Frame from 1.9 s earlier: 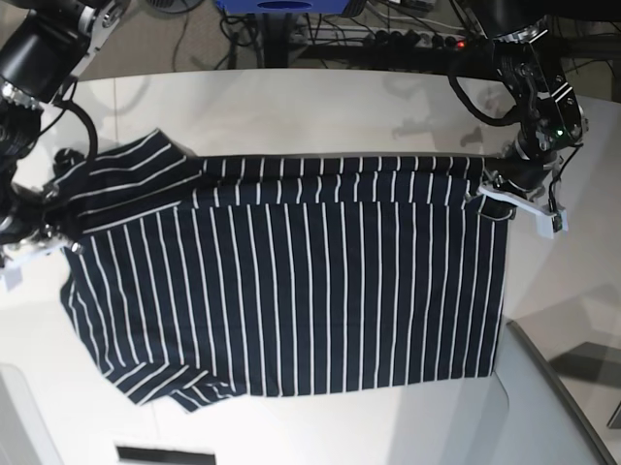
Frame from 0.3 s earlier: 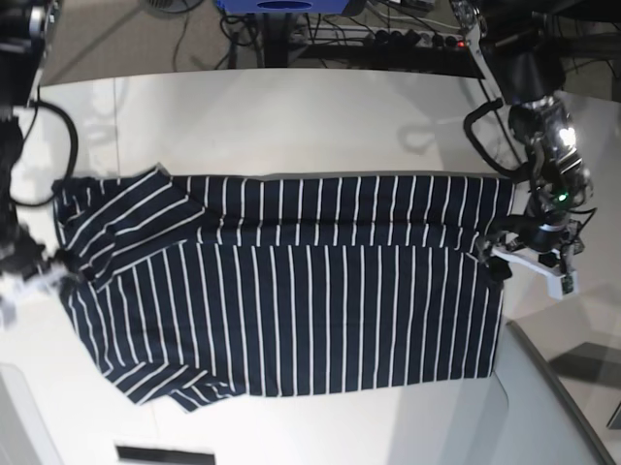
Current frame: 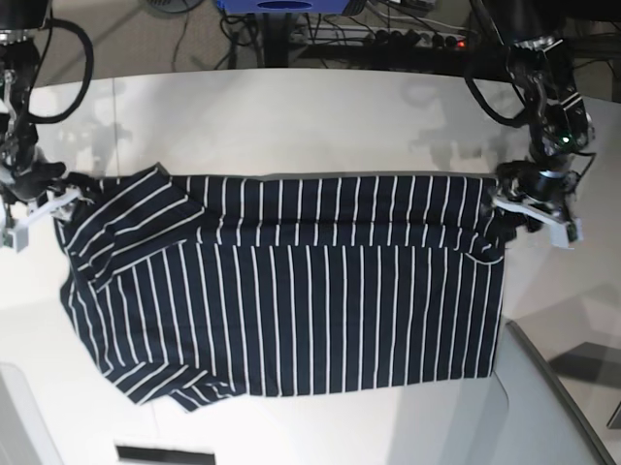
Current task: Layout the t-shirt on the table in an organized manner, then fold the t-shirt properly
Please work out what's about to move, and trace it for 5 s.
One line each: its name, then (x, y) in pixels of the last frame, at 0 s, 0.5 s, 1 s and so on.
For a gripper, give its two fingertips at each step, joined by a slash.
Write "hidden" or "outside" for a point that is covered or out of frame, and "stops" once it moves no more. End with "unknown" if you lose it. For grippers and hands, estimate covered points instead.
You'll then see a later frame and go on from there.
robot's left gripper: (525, 232)/(503, 240) (494, 221)/(494, 221) (493, 209)/(493, 209) (496, 215)/(495, 215) (501, 213)/(501, 213) (501, 213)/(501, 214) (502, 210)/(502, 210) (502, 210)/(502, 210) (503, 210)/(503, 210) (506, 210)/(506, 210) (522, 222)/(522, 222)
robot's right gripper: (82, 225)/(53, 216) (79, 208)/(54, 200) (68, 196)/(65, 195) (50, 204)/(48, 203) (50, 204)/(49, 204) (62, 201)/(43, 206) (127, 188)/(104, 193) (90, 179)/(89, 179) (74, 196)/(73, 196) (38, 202)/(37, 201) (50, 197)/(18, 175)

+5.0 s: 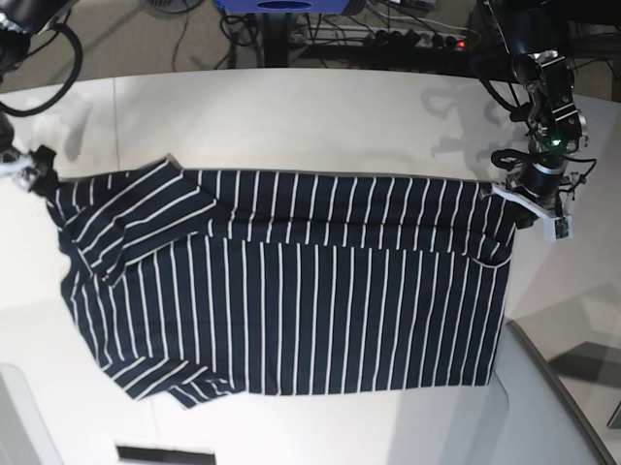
navy striped t-shirt: (284, 283) (284, 283) (284, 283) (284, 283) (284, 283) (284, 283) (284, 283) (284, 283) (288, 290) (295, 304) (296, 298)
robot's left gripper: (522, 222)/(522, 222) (540, 175)/(540, 175) (524, 157)/(501, 169) (517, 169)/(490, 185) (513, 188)/(488, 206) (524, 186)/(501, 208) (518, 202)/(497, 226) (500, 210)/(499, 211) (501, 200)/(500, 201) (517, 250)/(516, 251) (519, 239)/(518, 240)
robot's right gripper: (50, 197)/(18, 175) (82, 191)/(60, 167) (72, 214)/(54, 188) (74, 223)/(57, 196) (76, 215)/(64, 195) (86, 216)/(72, 198) (90, 216)/(76, 198) (89, 215)/(76, 199) (72, 211)/(71, 209) (62, 280)/(61, 278) (58, 268)/(57, 266)

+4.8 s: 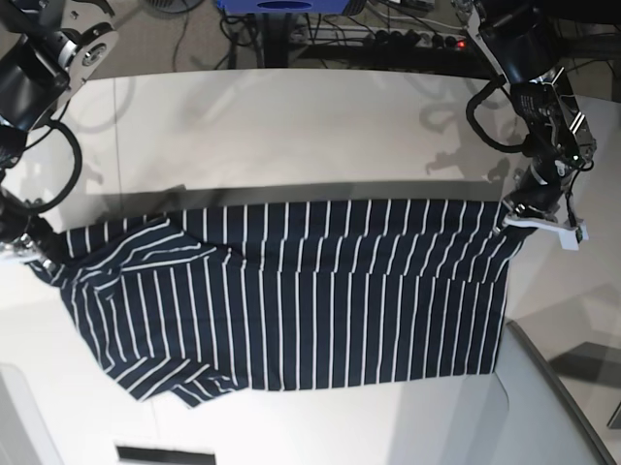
navy striped t-shirt: (296, 295) (296, 304) (294, 284) (292, 260) (291, 235) (291, 216) (290, 208) (288, 203) stops
robot's left gripper: (516, 237)/(514, 238) (517, 253)/(515, 254) (516, 220)/(515, 221) (514, 175)/(512, 176) (520, 147)/(519, 148) (523, 129)/(522, 130) (524, 129)/(523, 130) (523, 129)/(521, 130) (542, 115)/(513, 132) outside/(601, 164) (527, 222)/(527, 222)
robot's right gripper: (62, 267)/(61, 265) (65, 294)/(64, 292) (67, 247)/(66, 245) (73, 206)/(71, 204) (72, 166)/(71, 164) (76, 138)/(74, 136) (70, 135)/(69, 133) (68, 123)/(68, 121) (68, 136)/(53, 107) outside (59, 283)/(30, 269)

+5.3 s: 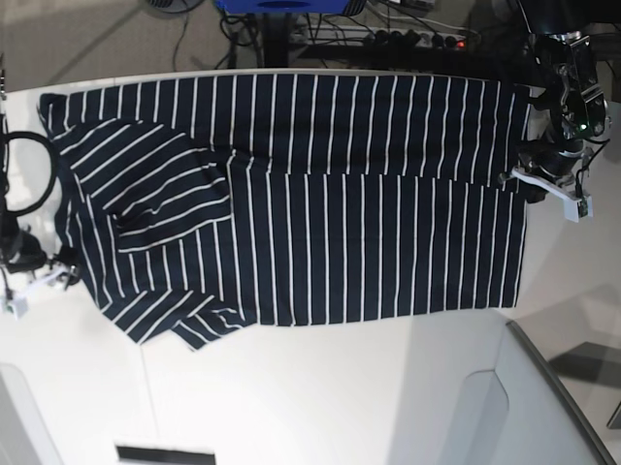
robot's left gripper: (528, 201)/(528, 201) (545, 192)/(545, 192) (547, 190)/(546, 190) (544, 189)/(544, 189) (540, 189)/(540, 189) (541, 189)/(540, 189) (542, 183)/(542, 183) (542, 184)/(541, 184) (546, 168)/(546, 168) (565, 204)/(540, 216) (522, 223)/(521, 223)
robot's right gripper: (78, 281)/(47, 269) (87, 271)/(61, 260) (80, 264)/(78, 263) (88, 268)/(86, 267) (109, 219)/(108, 219) (112, 265)/(82, 252) (119, 265)/(92, 251) (123, 268)/(96, 253) (118, 264)/(115, 262) (131, 288)/(129, 288) (135, 291)/(133, 291)

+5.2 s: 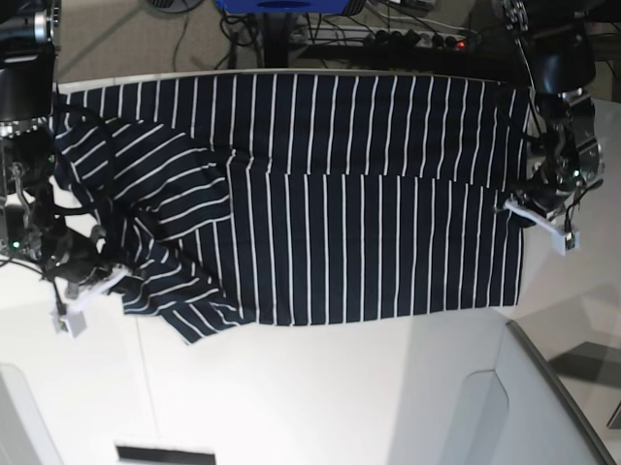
navy striped t-shirt: (298, 199) (298, 198) (298, 198) (298, 198) (298, 198) (293, 194) (286, 185) stops
robot's left gripper: (523, 222)/(522, 222) (531, 203)/(531, 203) (559, 221)/(528, 234) (526, 237)/(492, 252) (498, 244)/(497, 244) (508, 246)/(507, 246) (495, 188)/(494, 188) (535, 177)/(500, 180) (568, 194)/(540, 210) (553, 218)/(528, 237) (532, 238)/(511, 251)
robot's right gripper: (135, 288)/(134, 288) (136, 288)/(134, 287) (138, 279)/(136, 279) (127, 277)/(126, 276) (129, 277)/(127, 277) (129, 275)/(127, 274) (128, 269)/(127, 269) stops

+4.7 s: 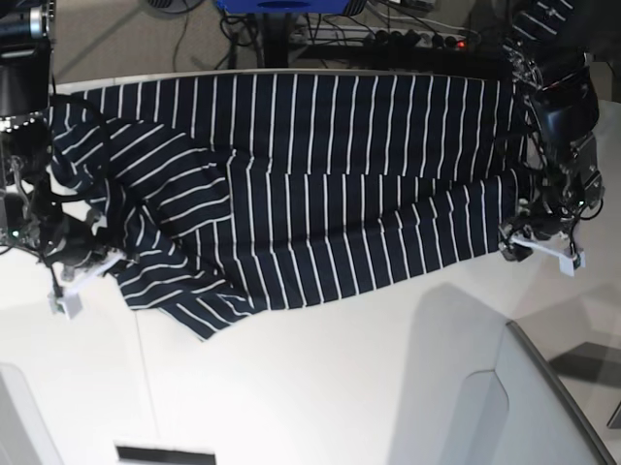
navy striped t-shirt: (290, 185) (290, 185) (296, 195) (293, 202) (294, 204) (288, 201) (283, 195) (280, 187) (277, 180) stops
robot's left gripper: (536, 234)/(509, 250) (522, 239)/(520, 240) (525, 277)/(524, 278) (533, 327)/(531, 328) (539, 319)/(537, 320) (530, 279)/(529, 279) (531, 238)/(530, 238) (525, 213)/(524, 213) (524, 212)/(523, 212) (526, 213)/(524, 213) (530, 213)/(529, 213)
robot's right gripper: (128, 269)/(126, 269) (128, 269)/(126, 269) (120, 299)/(118, 299) (104, 336)/(102, 335) (120, 305)/(119, 304) (118, 296)/(116, 295) (88, 262)/(86, 262) (108, 232)/(89, 227) (108, 265)/(87, 261) (109, 249)/(89, 244) (100, 245)/(100, 245)

